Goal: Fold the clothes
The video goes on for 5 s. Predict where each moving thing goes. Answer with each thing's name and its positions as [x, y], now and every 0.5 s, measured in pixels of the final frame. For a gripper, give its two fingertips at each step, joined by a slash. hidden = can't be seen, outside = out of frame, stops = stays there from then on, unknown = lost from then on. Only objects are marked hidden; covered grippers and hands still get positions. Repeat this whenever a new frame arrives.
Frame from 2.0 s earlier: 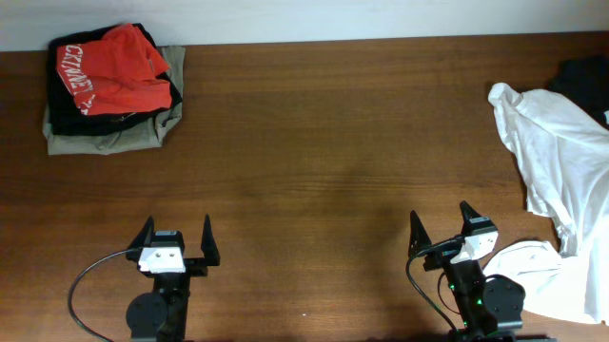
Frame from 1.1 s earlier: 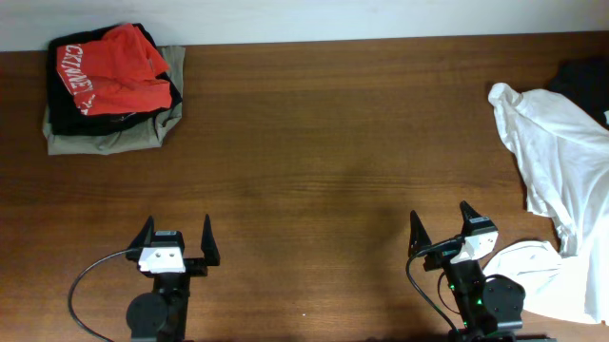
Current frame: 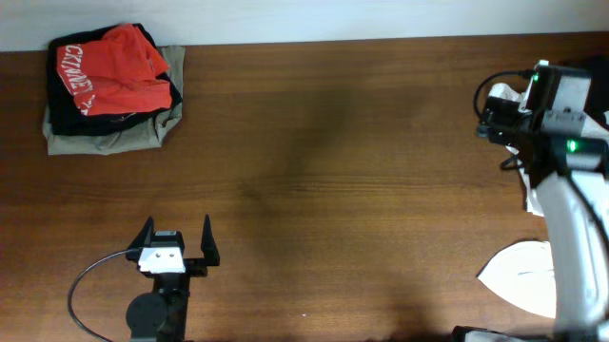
white t-shirt: [565, 201] [565, 201] [565, 201] [565, 201] [565, 201] [565, 201] [565, 201] [546, 202] [451, 208] [432, 209] [432, 209]
robot's right gripper: [495, 115]/[550, 127] [525, 183]/[563, 214] [509, 197]/[546, 226] [507, 203]/[543, 232] [505, 199]/[542, 229] [504, 196]/[542, 220] [521, 195]/[542, 207] [511, 180]/[511, 180] [287, 169]/[287, 169] [390, 106]/[433, 117] [481, 150]/[515, 170]

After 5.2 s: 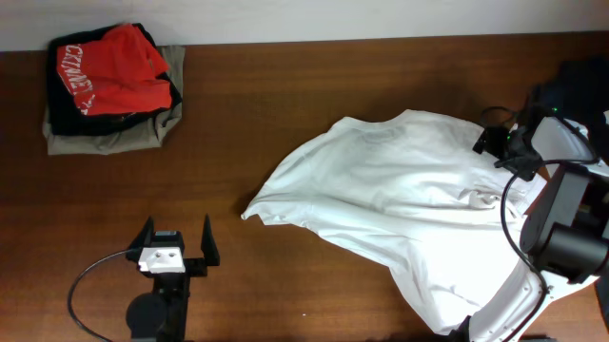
white t-shirt: [432, 209] [426, 205] [411, 198] [405, 196] [405, 196] [405, 196] [405, 196] [405, 196] [403, 196] [323, 203] [300, 207]
robot's left gripper: [152, 219]/[205, 217] [152, 219]/[205, 217] [152, 219]/[205, 217] [152, 219]/[205, 217] [152, 219]/[205, 217] [154, 213]/[208, 215] [201, 170]/[246, 191] [246, 230]/[288, 225] [239, 245]/[262, 241] [168, 237]/[168, 237] [147, 250]/[172, 212]
robot's right gripper: [479, 151]/[513, 170] [445, 120]/[445, 120] [354, 60]/[393, 73] [447, 33]/[499, 50] [446, 123]/[499, 132] [424, 158]/[470, 170] stops

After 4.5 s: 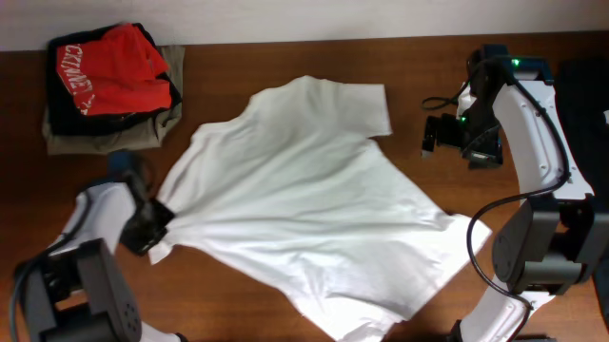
white t-shirt: [314, 203] [299, 207] [291, 209] [290, 209] [311, 199] [344, 185] [368, 174] [343, 175] [311, 177] [311, 177] [328, 176]
robot's left gripper: [159, 242]/[159, 242] [148, 250]/[174, 212] [143, 249]/[173, 214] [143, 250]/[173, 215] [151, 248]/[179, 213] [213, 210]/[250, 194] [239, 188]/[269, 180] [226, 181]/[226, 181] [164, 194]/[200, 173] [168, 196]/[204, 175] [170, 218]/[209, 193]
robot's right gripper: [423, 155]/[468, 167] [423, 155]/[468, 167] [438, 172]/[485, 189] [412, 220]/[447, 236] [448, 197]/[448, 198] [503, 61]/[541, 87] [490, 114]/[531, 143] [471, 152]/[513, 179] [438, 226]/[477, 252] [442, 269]/[442, 269] [498, 243]/[498, 243]

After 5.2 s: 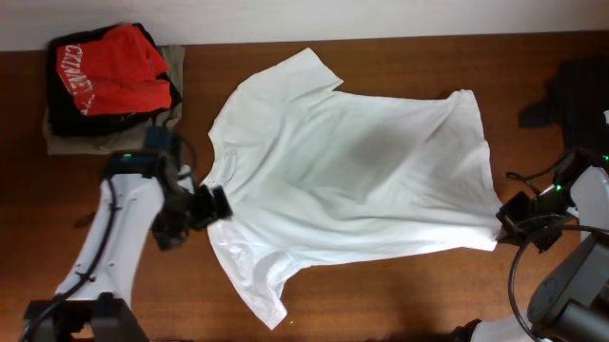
white t-shirt: [337, 176] [337, 176] [342, 168] [347, 161] [352, 154] [352, 154] [351, 154] [346, 158] [332, 170] stops
robot's left gripper: [185, 240]/[228, 217] [219, 306]/[261, 286] [241, 301]/[241, 301] [236, 201]/[236, 201] [239, 160]/[244, 158] [216, 115]/[239, 109] [255, 186]/[255, 186] [234, 203]/[234, 203] [216, 251]/[216, 251] [186, 191]/[229, 170] [216, 97]/[254, 93]
robot's right gripper: [499, 240]/[499, 240] [499, 238]/[499, 238] [498, 242]/[498, 242] [517, 209]/[517, 209] [485, 161]/[491, 167] [479, 131]/[501, 146] [442, 200]/[442, 200] [443, 210]/[443, 210] [455, 235]/[455, 235] [458, 185]/[501, 213] [450, 201]/[496, 225]

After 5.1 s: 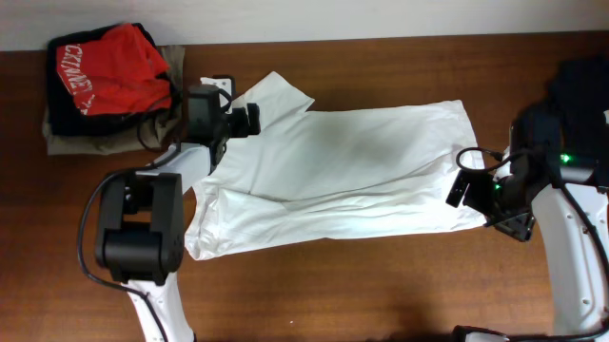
white t-shirt: [329, 172] [329, 172] [329, 172] [328, 171] [328, 171] [328, 171] [329, 172] [327, 184] [326, 196] [321, 208] [316, 215]
robot's left gripper: [220, 109]/[258, 109] [221, 106]/[258, 117] [239, 113]/[242, 114] [241, 117]/[241, 117] [240, 120]/[240, 120] [240, 120]/[240, 120] [239, 123]/[239, 123] [239, 123]/[239, 123] [227, 137]/[227, 137] [214, 199]/[214, 199] [193, 221]/[235, 218]
robot's right gripper: [450, 202]/[496, 226] [447, 213]/[493, 237] [449, 199]/[491, 221] [444, 113]/[486, 126] [423, 110]/[459, 115] [441, 108]/[450, 109] [450, 111]/[483, 120] [458, 114]/[458, 114] [481, 138]/[482, 139] [482, 184]/[482, 184] [462, 184]/[507, 195]

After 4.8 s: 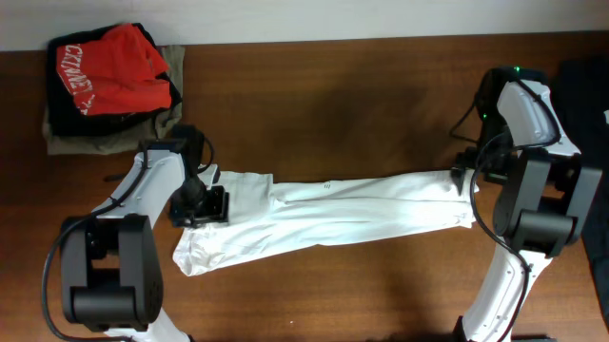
white t-shirt: [316, 215] [316, 215] [316, 215] [324, 212] [328, 209] [317, 211] stops
robot's left gripper: [201, 225]/[225, 223] [193, 217]/[235, 214] [193, 215]/[235, 212] [196, 210]/[238, 206] [197, 209]/[238, 205] [197, 209]/[238, 205] [197, 209]/[238, 205] [197, 210]/[238, 206] [197, 209]/[238, 206] [193, 209]/[234, 204] [219, 224]/[246, 208]
robot's right gripper: [463, 195]/[503, 204] [448, 171]/[488, 183] [434, 187]/[453, 199] [481, 185]/[482, 185] [402, 168]/[402, 168] [342, 186]/[364, 187] [391, 179]/[397, 179] [404, 215]/[404, 215] [334, 198]/[345, 200] [349, 194]/[372, 197] [369, 169]/[410, 166]

